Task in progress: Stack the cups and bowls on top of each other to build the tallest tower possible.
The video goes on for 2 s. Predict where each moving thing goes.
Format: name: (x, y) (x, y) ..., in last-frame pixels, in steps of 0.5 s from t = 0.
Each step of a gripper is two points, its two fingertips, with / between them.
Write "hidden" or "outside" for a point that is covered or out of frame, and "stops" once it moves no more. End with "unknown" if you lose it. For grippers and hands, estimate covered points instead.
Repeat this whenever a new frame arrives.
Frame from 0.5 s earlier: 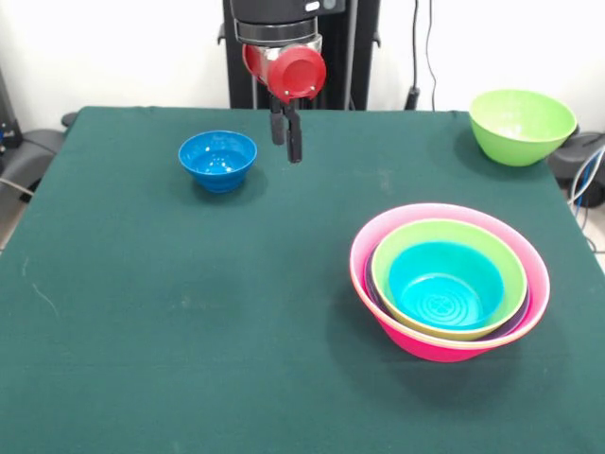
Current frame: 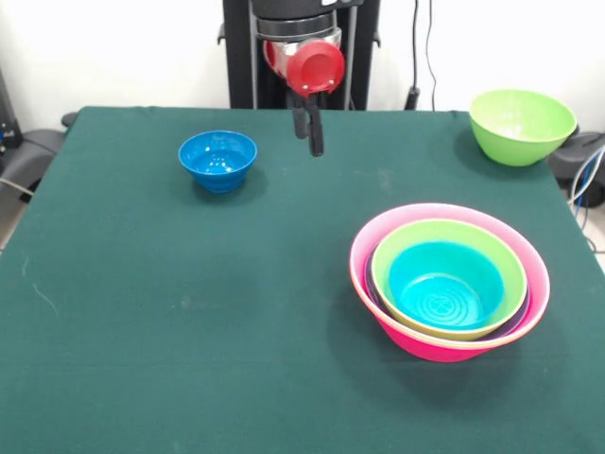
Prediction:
gripper: (311, 152)/(300, 138) (372, 141)/(357, 128) (420, 131)/(403, 118) (481, 114)/(463, 101) (492, 112)/(478, 99)

